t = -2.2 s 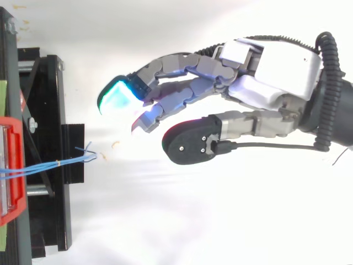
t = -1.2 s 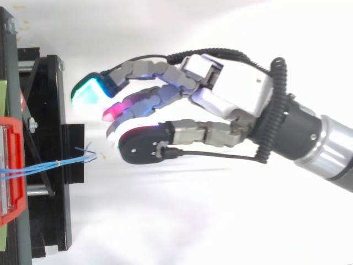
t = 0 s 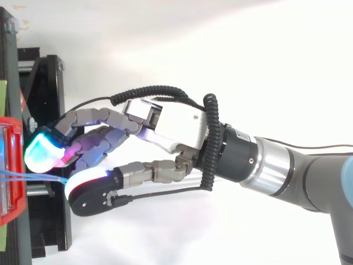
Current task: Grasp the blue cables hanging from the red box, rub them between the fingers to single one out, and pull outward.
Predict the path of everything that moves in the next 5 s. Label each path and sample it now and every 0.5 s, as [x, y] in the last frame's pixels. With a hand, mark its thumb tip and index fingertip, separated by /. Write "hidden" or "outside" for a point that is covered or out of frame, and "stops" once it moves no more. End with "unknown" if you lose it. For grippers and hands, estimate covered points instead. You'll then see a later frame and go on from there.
blue cables: [47, 177] [50, 180] [55, 178] [60, 169] [64, 165] [69, 166] [74, 171] [78, 182] [80, 187] [81, 189] [81, 191]
robot hand: [66, 193]/[34, 170] [66, 212]/[36, 191] [70, 209]/[45, 191] [79, 185]/[60, 169] [82, 181]/[66, 162] [81, 192]/[68, 167] [71, 194]/[60, 177] [82, 196]/[69, 187] [89, 207]/[73, 192] [91, 210]/[78, 196] [94, 215]/[82, 199]

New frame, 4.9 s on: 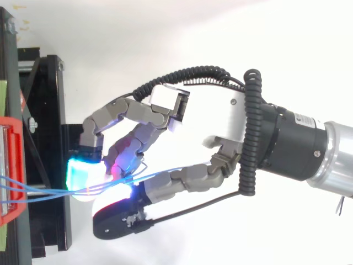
robot hand: [93, 213]/[82, 199] [92, 216]/[83, 199] [84, 206]/[85, 200] [92, 214]/[84, 201] [94, 217]/[82, 201] [86, 213]/[83, 199] [91, 212]/[85, 199] [93, 215]/[84, 199] [84, 210]/[84, 198] [88, 209]/[87, 198] [95, 215]/[82, 197]

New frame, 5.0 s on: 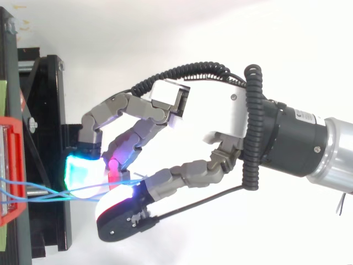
blue cables: [77, 192] [79, 191] [80, 190] [81, 189] [79, 182] [73, 166] [70, 157] stops
robot hand: [95, 215]/[82, 197] [83, 205]/[83, 195] [88, 201]/[90, 193] [92, 197]/[96, 192] [102, 189]/[107, 185] [122, 176]/[123, 170] [130, 170]/[130, 162] [125, 172]/[125, 164] stops

